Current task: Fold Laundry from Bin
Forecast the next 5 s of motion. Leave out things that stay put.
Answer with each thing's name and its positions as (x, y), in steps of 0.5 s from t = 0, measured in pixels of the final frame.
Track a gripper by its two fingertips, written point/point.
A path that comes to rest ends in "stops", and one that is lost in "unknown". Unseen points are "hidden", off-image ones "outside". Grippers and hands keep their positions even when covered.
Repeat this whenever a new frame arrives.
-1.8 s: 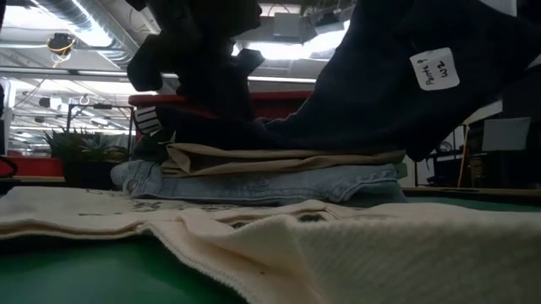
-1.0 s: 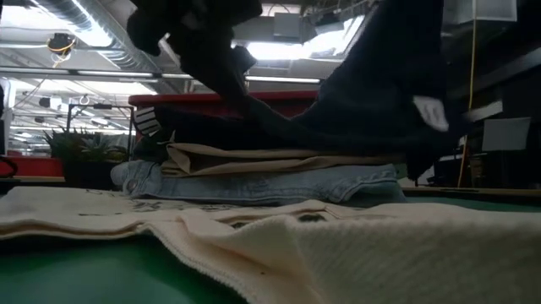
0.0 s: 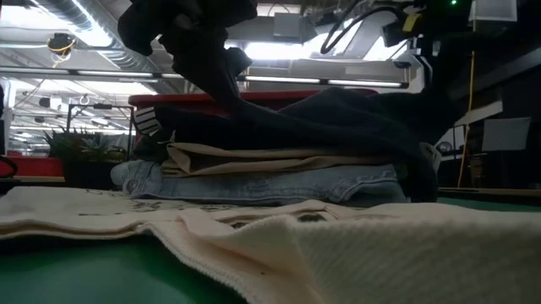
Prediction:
dark navy pants: (355, 129) (355, 134) (355, 137) (355, 137) (355, 137) (355, 132) (363, 80) (372, 38) (300, 51) (245, 93) (258, 103)
right gripper: (427, 97)/(440, 101) (443, 96)/(459, 99) (442, 89)/(462, 89) (433, 132)/(453, 134) (431, 152)/(441, 157) (434, 139)/(441, 143) outside outside outside outside outside

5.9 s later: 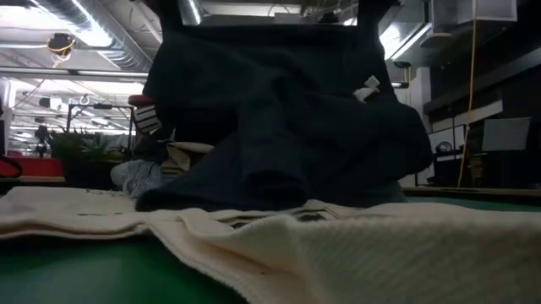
dark navy pants: (281, 122) (281, 138) (283, 142) (283, 142) (286, 147) stops
left gripper: (172, 32)/(177, 32) (180, 73)/(185, 73) (188, 89)/(193, 89) (190, 92)/(194, 90) (192, 98)/(195, 95) (192, 101)/(196, 97) (187, 85)/(193, 81) (195, 51)/(202, 48) (241, 105)/(255, 97) (237, 163)/(261, 155) (226, 173)/(252, 169)
right gripper: (364, 30)/(369, 30) (362, 74)/(367, 74) (347, 87)/(353, 87) (347, 88)/(353, 88) (346, 91)/(352, 91) (351, 94)/(356, 93) (378, 95)/(382, 94) (393, 82)/(401, 79) (399, 51)/(420, 38) (402, 60)/(427, 50) (408, 81)/(435, 74)

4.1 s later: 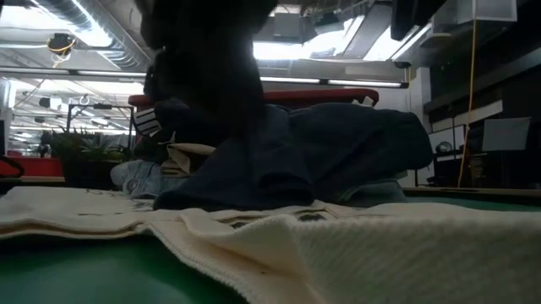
dark navy pants: (287, 150) (287, 150) (281, 149) (266, 147) (251, 146) (249, 145) (249, 145) (247, 146) (247, 149) stops
left gripper: (239, 147)/(260, 135) (236, 170)/(261, 163) (216, 162)/(239, 159) (176, 121)/(191, 119) (136, 81)/(143, 79) (142, 78)/(147, 76) (144, 79)/(149, 77) (144, 79)/(149, 78) (137, 63)/(144, 61) (136, 60)/(146, 58) (127, 107)/(138, 105)
right gripper: (396, 41)/(419, 27) (404, 68)/(430, 58) (407, 80)/(435, 74) (404, 77)/(434, 70) (400, 74)/(434, 67) (402, 111)/(434, 116) (408, 155)/(437, 169) (403, 164)/(425, 185) (396, 170)/(409, 187) (392, 174)/(400, 187) (393, 176)/(400, 185)

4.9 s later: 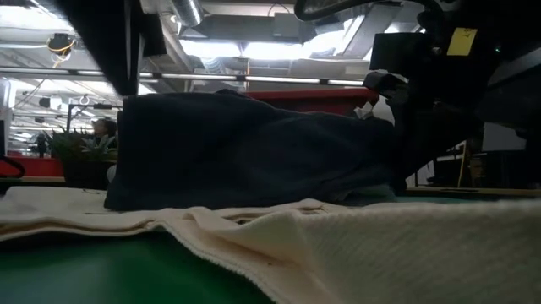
dark navy pants: (248, 150) (251, 151) (254, 152) (256, 152) (243, 137) (232, 113) (240, 99) (259, 100) (263, 102) (262, 109) (262, 111)
left gripper: (123, 98)/(135, 96) (135, 133)/(147, 128) (147, 168)/(158, 160) (156, 196)/(167, 186) (120, 144)/(130, 139) (94, 66)/(103, 65) (123, 24)/(130, 24) (178, 39)/(184, 39) (192, 65)/(196, 65) (187, 90)/(191, 90) (188, 94)/(192, 93)
right gripper: (393, 176)/(400, 185) (393, 176)/(400, 185) (393, 176)/(400, 185) (393, 176)/(400, 185) (413, 159)/(420, 164) (426, 120)/(433, 123) (411, 88)/(418, 90) (382, 90)/(387, 90) (360, 97)/(365, 97) (350, 99)/(355, 99) (350, 100)/(355, 100)

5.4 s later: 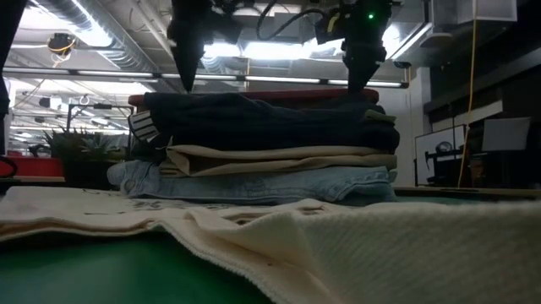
left gripper: (187, 94)/(190, 92) (191, 108)/(197, 106) (196, 122)/(204, 120) (199, 113)/(206, 111) (218, 90)/(223, 88) (225, 86)/(231, 83) (216, 87)/(222, 85) (206, 100)/(212, 98) (200, 95)/(206, 93) (195, 73)/(200, 72) (189, 27)/(194, 25)
right gripper: (351, 99)/(357, 98) (355, 108)/(363, 108) (359, 118)/(370, 119) (366, 120)/(377, 121) (354, 113)/(362, 113) (348, 108)/(354, 108) (352, 104)/(358, 104) (354, 110)/(361, 110) (355, 112)/(362, 112) (354, 97)/(360, 97) (345, 42)/(350, 41)

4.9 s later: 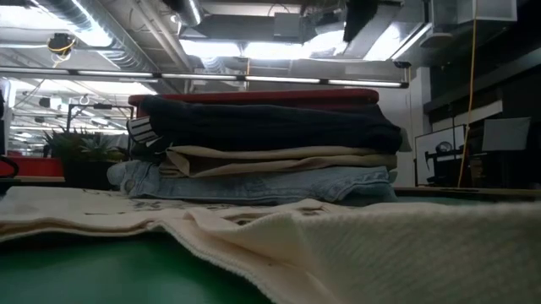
left gripper: (189, 27)/(194, 25) outside outside (129, 24)/(134, 13) (129, 25)/(134, 14) (128, 60)/(137, 49) (127, 108)/(141, 96) (130, 151)/(144, 135) (138, 175)/(147, 153) (142, 177)/(151, 157) (144, 177)/(152, 158)
right gripper: (345, 42)/(350, 41) outside outside outside outside outside outside (412, 122)/(426, 137) (416, 152)/(425, 171) (411, 158)/(410, 189) (401, 169)/(398, 199)

